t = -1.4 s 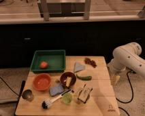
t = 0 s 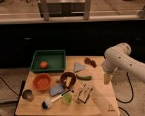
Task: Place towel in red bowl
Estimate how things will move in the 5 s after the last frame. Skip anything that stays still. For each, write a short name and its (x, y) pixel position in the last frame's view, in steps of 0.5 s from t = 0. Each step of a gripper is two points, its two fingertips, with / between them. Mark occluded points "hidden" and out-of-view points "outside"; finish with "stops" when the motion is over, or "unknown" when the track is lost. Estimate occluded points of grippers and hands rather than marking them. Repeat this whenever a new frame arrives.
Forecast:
robot's right gripper: (106, 83)/(102, 67) (102, 82)/(98, 67) (100, 82)/(95, 67) (96, 81)/(91, 66) (92, 81)/(87, 66) (89, 81)/(83, 66) (86, 80)/(81, 66) (84, 80)/(78, 66) (81, 80)/(76, 69) (76, 76)/(75, 74) (72, 76)/(71, 75)

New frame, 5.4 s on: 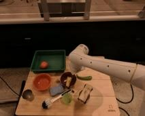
light grey-blue folded towel: (79, 67) (79, 67) (79, 67) (79, 67) (79, 67) (79, 67) (79, 68) (78, 69) (75, 69) (73, 69) (70, 69)
robot's right gripper: (75, 77)/(70, 69) (79, 75)/(71, 64) (81, 73)/(72, 62) (82, 71)/(72, 61) (82, 71)/(73, 62) (83, 73)/(74, 64) (81, 73)/(75, 66) (79, 70)/(77, 69) (79, 70)/(78, 69) (81, 67)/(80, 66) (77, 68)/(76, 67)

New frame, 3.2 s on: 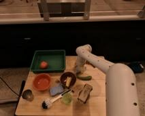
light grey-blue folded towel: (79, 68) (77, 69) (74, 69) (72, 69) (69, 69) (66, 70) (64, 70) (61, 70) (59, 70) (56, 70) (54, 71)
robot's right gripper: (80, 72)/(76, 67) (79, 70)/(78, 69) (80, 68)/(79, 68) (79, 67)/(78, 67) (77, 67)/(76, 67) (72, 68)/(72, 68) (68, 68)/(67, 68) (63, 69)/(63, 69) (59, 69)/(58, 69) (57, 70)/(56, 69) (55, 70)/(55, 69)

